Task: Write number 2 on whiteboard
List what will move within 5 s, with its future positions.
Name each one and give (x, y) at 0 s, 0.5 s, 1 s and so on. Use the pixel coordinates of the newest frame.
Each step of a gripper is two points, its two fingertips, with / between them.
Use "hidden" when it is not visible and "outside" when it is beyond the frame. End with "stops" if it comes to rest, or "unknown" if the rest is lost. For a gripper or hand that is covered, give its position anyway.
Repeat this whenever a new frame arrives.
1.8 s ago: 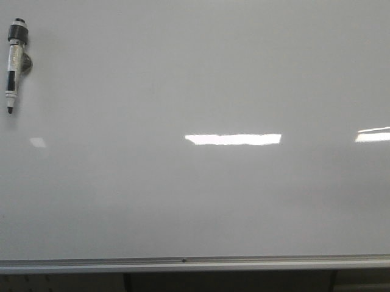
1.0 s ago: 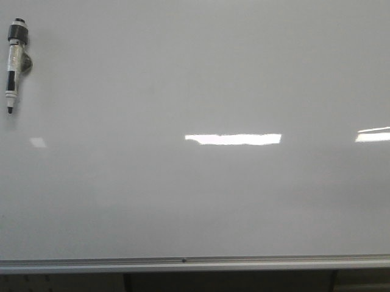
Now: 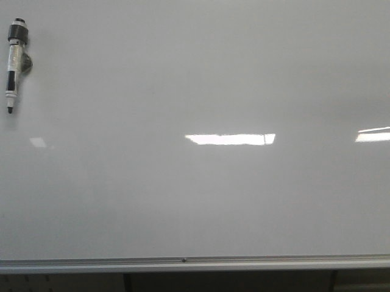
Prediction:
black and white marker with taped magnet: (16, 64) (16, 64) (16, 64) (16, 64) (16, 64) (17, 64) (18, 64) (16, 69) (30, 32) (54, 18) (85, 19)
left gripper: outside outside outside outside outside (25, 75)/(27, 38) (28, 84)/(39, 54) (23, 92)/(38, 64) (26, 61)/(24, 42) (44, 52)/(34, 35) (71, 58)/(60, 39)

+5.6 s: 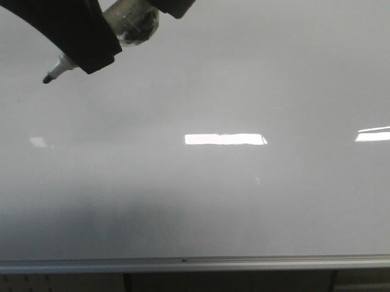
black and white marker with taped magnet: (122, 21) (127, 25) (247, 10) (326, 6) (325, 15) (305, 27) (315, 28) (322, 43) (330, 57) (333, 51) (334, 40)
left gripper: (104, 64)/(91, 43) (112, 67)/(100, 45) outside outside outside outside outside outside outside outside outside
right gripper: (171, 13)/(152, 0) (174, 17)/(156, 2) outside outside (339, 26)/(333, 10) (314, 37)/(309, 23) (323, 44)/(318, 26) (331, 63)/(325, 32) (340, 83)/(332, 39) (354, 80)/(351, 40) (371, 72)/(372, 40)

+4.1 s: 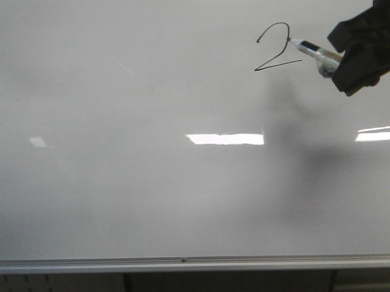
black and white marker with taped magnet: (331, 60) (333, 49) (334, 38) (335, 32) (322, 38) (305, 46) hidden hidden (7, 23) (18, 46) (22, 51)
left gripper: outside outside outside (296, 60)/(277, 40) (279, 59)/(262, 42) (265, 67)/(253, 46) outside outside (12, 42)/(5, 35) (32, 60)/(17, 54) (40, 65)/(25, 56)
right gripper: (341, 86)/(334, 40) (358, 78)/(355, 40) (374, 70)/(377, 40) (384, 65)/(389, 40) (381, 69)/(388, 37) (375, 74)/(386, 32) outside outside outside outside outside

